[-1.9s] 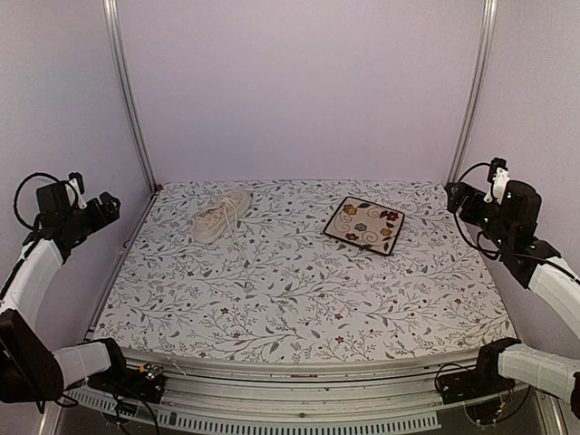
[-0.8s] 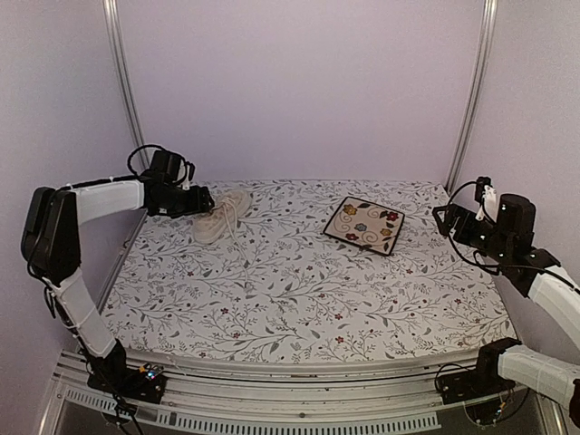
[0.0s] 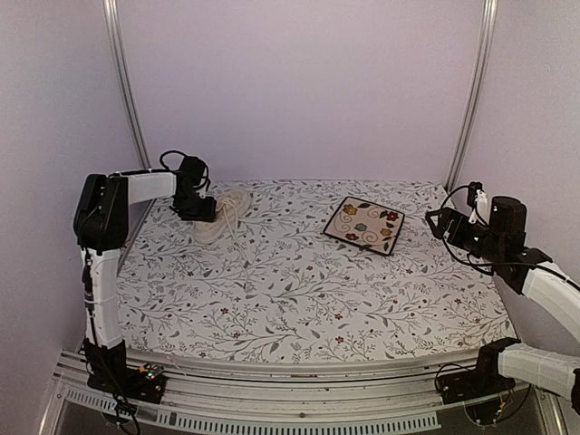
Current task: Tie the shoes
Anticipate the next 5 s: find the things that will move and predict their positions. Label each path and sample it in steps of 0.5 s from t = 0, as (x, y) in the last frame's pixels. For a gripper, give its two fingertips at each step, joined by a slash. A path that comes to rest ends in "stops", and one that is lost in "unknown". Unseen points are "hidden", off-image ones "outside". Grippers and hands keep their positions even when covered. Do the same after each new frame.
cream lace-up sneaker: (221, 217) (223, 223) (248, 228) (289, 229) (295, 225) (299, 253) (308, 278) (311, 284) (314, 289) stops
robot's left gripper: (197, 218)/(214, 219) (205, 218)/(206, 218) (227, 231)/(228, 231) (268, 231)/(269, 231) (274, 232)/(275, 232) (262, 262)/(263, 262) (279, 280)/(301, 278) (280, 253)/(297, 257) (292, 294)/(307, 296) (290, 282)/(308, 287) (312, 240)/(329, 257)
robot's right gripper: (428, 215)/(451, 226) (423, 217)/(447, 228) (372, 240)/(395, 239) (312, 279)/(332, 269) (298, 253)/(314, 247) (332, 241)/(333, 241) (341, 257)/(342, 257) (335, 257)/(336, 257) (333, 255)/(334, 255) (331, 264)/(332, 264) (334, 268)/(335, 267)

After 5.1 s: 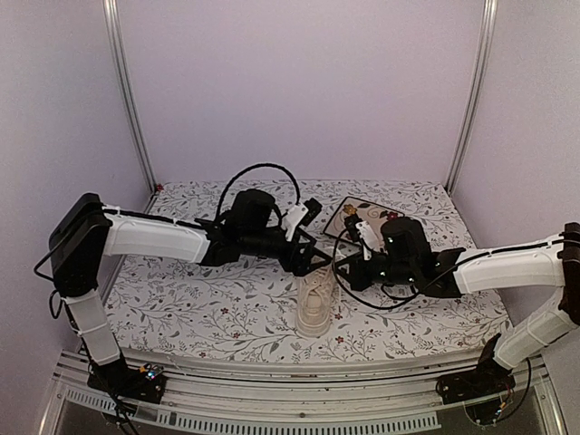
robot's left gripper: (315, 243)/(330, 261) (324, 246)/(332, 260) (331, 248)/(339, 264) (336, 253)/(342, 266) (338, 266)/(339, 267) (328, 266)/(329, 266) (317, 258)/(317, 258) stops
robot's right gripper: (334, 267)/(335, 266) (334, 266)/(336, 265) (338, 268)/(340, 267) (342, 271)/(345, 270) (344, 268)/(353, 265) (351, 270)/(372, 267) (344, 284)/(359, 283) (333, 270)/(342, 270) (329, 267)/(338, 266) (330, 272)/(336, 271) (338, 267)/(339, 267)

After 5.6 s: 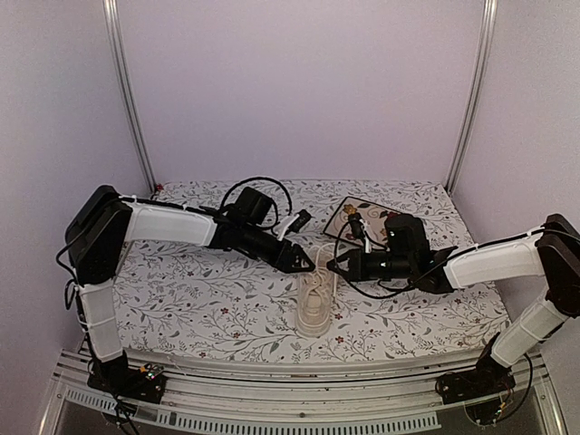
robot's left gripper: (303, 264)/(313, 268) (308, 262)/(309, 262) (305, 263)/(305, 264) (306, 265)/(306, 265) (305, 265)/(306, 265) (307, 263)/(307, 263) (306, 264)/(306, 264) (306, 263)/(306, 263) (307, 260)/(309, 260) (291, 268)/(301, 270) (293, 270)/(300, 269)
robot's right gripper: (328, 266)/(329, 266) (329, 263)/(330, 263) (325, 244)/(326, 244) (317, 235)/(318, 235) (313, 239)/(313, 239) (309, 252)/(310, 252) (307, 229)/(307, 229) (306, 240)/(307, 240) (312, 258)/(312, 258) stops

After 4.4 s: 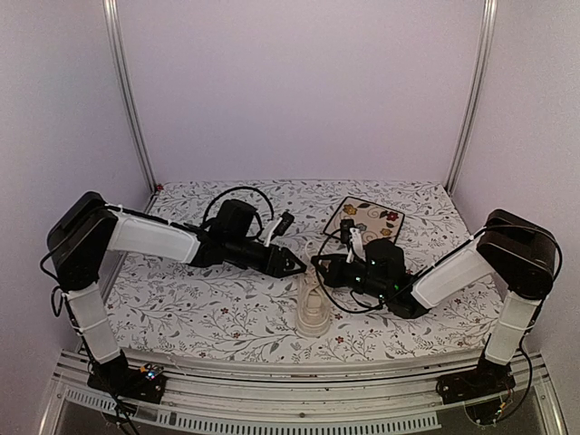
robot's left gripper: (294, 266)/(305, 269) (292, 268)/(299, 267) (298, 271)/(305, 269) (302, 274)/(307, 272) (304, 274)/(310, 272) (310, 273)/(313, 272) (311, 270)/(316, 267) (314, 270)/(317, 268) (308, 269)/(308, 268) (291, 264)/(291, 264) (285, 262)/(285, 262)
robot's right gripper: (313, 259)/(314, 259) (314, 258)/(314, 258) (314, 258)/(314, 258) (313, 262)/(313, 262) (312, 262)/(313, 262) (312, 262)/(313, 262) (312, 262)/(313, 262) (312, 263)/(313, 263) (313, 263)/(321, 263) (341, 263)/(359, 263) (353, 276)/(368, 274)

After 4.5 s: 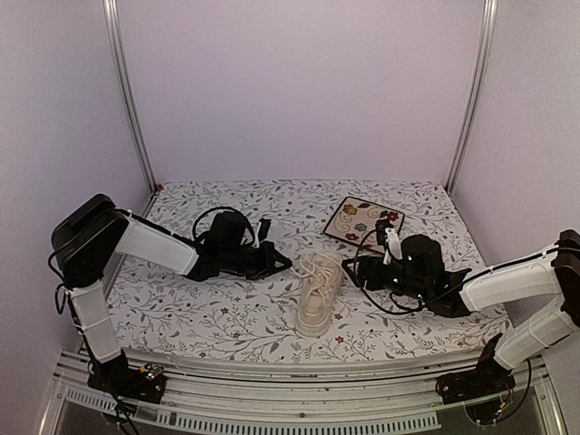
robot's left gripper: (289, 264)/(290, 264) (284, 262)/(285, 262) (286, 259)/(286, 259) (282, 258)/(283, 257) (262, 256)/(263, 256) (234, 244)/(234, 244) (263, 220)/(264, 220) (278, 227)/(278, 227) (287, 219)/(287, 219) (285, 219)/(290, 219) (283, 268)/(294, 272)
robot's right gripper: (344, 262)/(363, 262) (352, 276)/(367, 273) (343, 279)/(353, 274) (352, 274)/(352, 273) (404, 265)/(404, 265) (411, 268)/(412, 268) (275, 281)/(276, 281) (275, 254)/(301, 241) (292, 234)/(304, 227) (287, 228)/(287, 228) (336, 242)/(337, 241)

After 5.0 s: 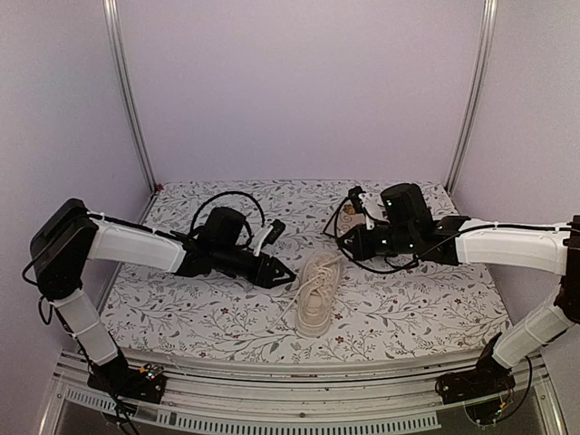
robot's left gripper: (285, 274)/(295, 279) (291, 289)/(298, 294) (301, 297)/(304, 299) (287, 293)/(288, 293) (279, 284)/(279, 284) (286, 272)/(287, 272) (314, 256)/(314, 257) (307, 269)/(308, 269) (308, 264)/(308, 264) (314, 262)/(314, 262) (314, 262)/(315, 262)
robot's right gripper: (339, 242)/(340, 242) (341, 238)/(342, 238) (344, 236)/(345, 235) (391, 239)/(392, 239) (436, 253)/(436, 253) (433, 267)/(434, 268) (396, 223)/(397, 223) (294, 219)/(294, 219) (302, 222)/(326, 228) (326, 256)/(349, 251) (301, 279)/(324, 265)

